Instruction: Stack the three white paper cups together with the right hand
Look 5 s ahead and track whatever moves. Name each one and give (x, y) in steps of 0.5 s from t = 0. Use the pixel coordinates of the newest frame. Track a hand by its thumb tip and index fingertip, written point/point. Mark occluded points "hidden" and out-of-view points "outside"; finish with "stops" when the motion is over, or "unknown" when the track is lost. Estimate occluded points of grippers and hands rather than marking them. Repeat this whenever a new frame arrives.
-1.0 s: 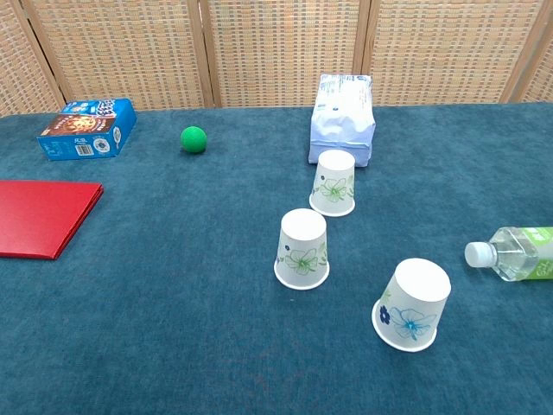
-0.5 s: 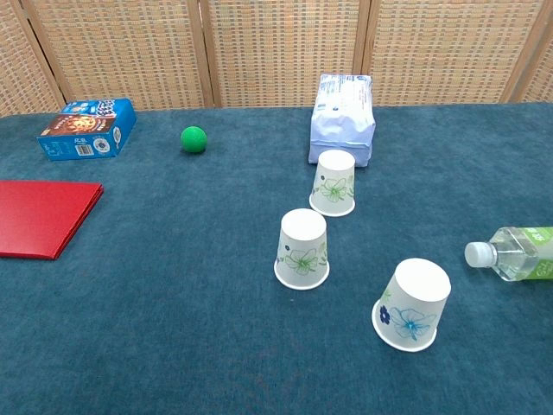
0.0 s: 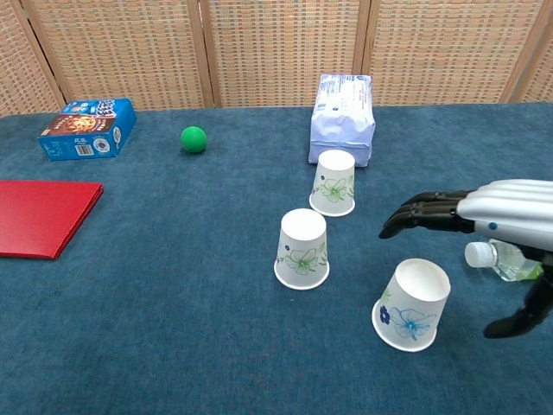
white paper cup with blue flower: (411, 304) (411, 304) (408, 290) (383, 222) (338, 185) (311, 194) (306, 216) (303, 242) stops
five-fingered robot hand: (486, 332)/(381, 235) (446, 323)/(379, 267) (433, 305)/(387, 258) (404, 234)/(366, 190) (354, 194)/(322, 152) (323, 202)/(294, 160) (325, 212)/(284, 157) (338, 196)/(286, 121) (348, 170)/(308, 101) (349, 189)/(323, 136) (348, 198)/(331, 154)

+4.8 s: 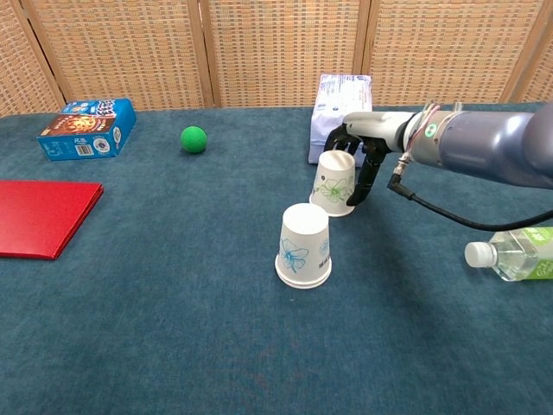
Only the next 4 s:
white paper cup with green flower: (334, 183) (338, 182) (318, 166) (323, 169) (324, 184) (318, 194) (306, 195) (304, 190) (302, 223)
five-fingered robot hand: (348, 203)/(326, 156) (347, 192)/(338, 152) (330, 176)/(318, 133) (342, 182)/(313, 130) (343, 197)/(312, 145) (335, 206)/(306, 155) (323, 208)/(296, 157) (320, 204)/(295, 154) (327, 220)/(275, 135)

